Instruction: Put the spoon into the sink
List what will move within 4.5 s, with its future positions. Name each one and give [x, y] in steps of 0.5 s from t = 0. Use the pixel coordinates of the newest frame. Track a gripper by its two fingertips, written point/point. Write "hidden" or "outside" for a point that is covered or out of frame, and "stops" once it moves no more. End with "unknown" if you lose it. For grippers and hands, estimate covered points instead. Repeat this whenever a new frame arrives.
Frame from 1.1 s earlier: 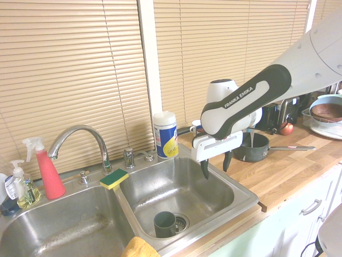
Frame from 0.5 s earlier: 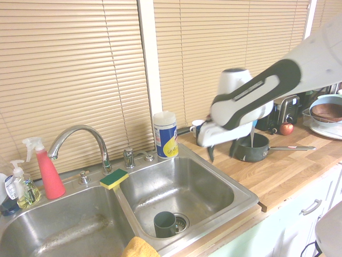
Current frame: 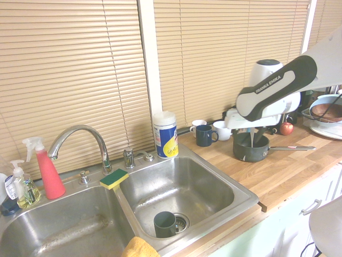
metal spoon: [252, 143] [252, 143] [251, 143] [251, 143] [251, 142] [251, 140] [250, 138] [246, 128] [208, 136] [186, 175]
robot gripper: [236, 144]/[255, 143] [246, 140]/[264, 141] [246, 141]/[261, 142] [246, 143]/[258, 142] [247, 144]/[255, 143] [247, 142]/[254, 141] [248, 140]/[253, 139] [244, 129]/[248, 129] [207, 137]/[211, 136] [184, 176]/[188, 174]

